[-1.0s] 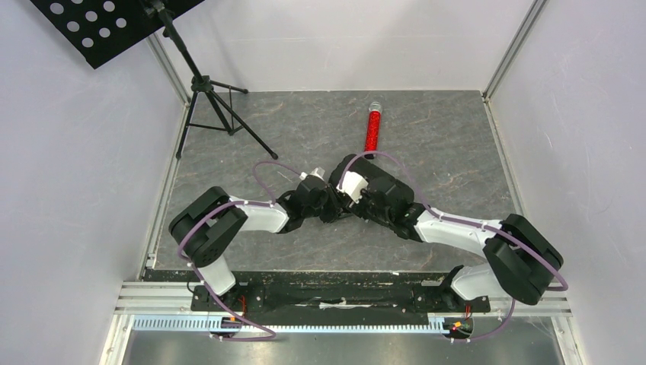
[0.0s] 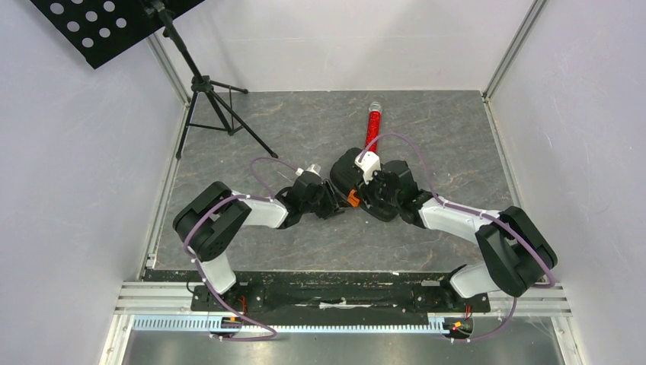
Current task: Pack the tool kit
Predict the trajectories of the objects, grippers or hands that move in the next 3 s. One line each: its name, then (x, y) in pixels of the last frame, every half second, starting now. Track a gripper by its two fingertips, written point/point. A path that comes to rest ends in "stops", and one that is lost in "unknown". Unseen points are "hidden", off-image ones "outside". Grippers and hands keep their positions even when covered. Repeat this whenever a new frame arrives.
robot's left gripper: (345, 209)/(351, 206) (349, 208)/(350, 208) (349, 209)/(349, 209) (355, 203)/(355, 203) (359, 204)/(359, 204) (343, 198)/(346, 197) (260, 169)/(284, 164)
robot's right gripper: (356, 192)/(364, 185) (356, 193)/(364, 185) (356, 194)/(365, 185) (356, 194)/(365, 185) (357, 191)/(365, 184) (359, 192)/(372, 181) (418, 172)/(453, 170)

